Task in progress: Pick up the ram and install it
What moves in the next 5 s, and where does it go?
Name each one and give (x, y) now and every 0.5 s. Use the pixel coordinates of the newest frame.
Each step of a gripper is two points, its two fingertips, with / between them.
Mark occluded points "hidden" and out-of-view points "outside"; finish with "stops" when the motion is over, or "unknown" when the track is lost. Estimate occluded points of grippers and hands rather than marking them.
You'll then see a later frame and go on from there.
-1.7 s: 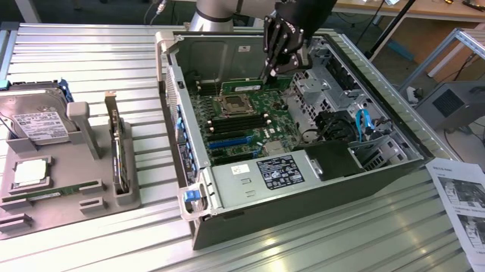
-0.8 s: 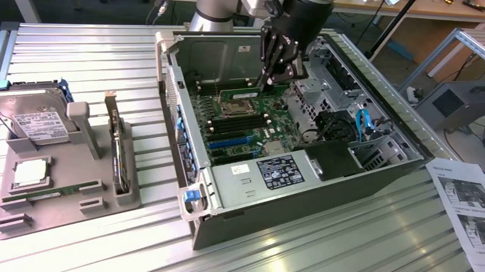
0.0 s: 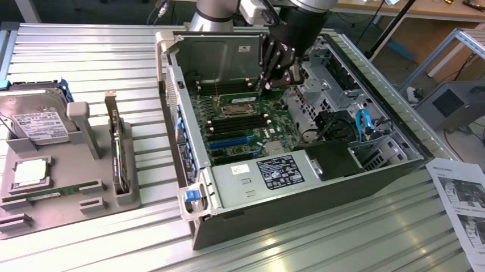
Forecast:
green RAM stick: (251, 97) (250, 101) (249, 104) (248, 107) (246, 110) (246, 112) stops
black robot gripper: (260, 97)/(259, 93) (259, 100)/(258, 96) (258, 103)/(257, 99) (257, 106)/(256, 103) (256, 109)/(255, 105) (255, 111)/(254, 108) (254, 113)/(253, 110) (253, 114)/(253, 110) stops

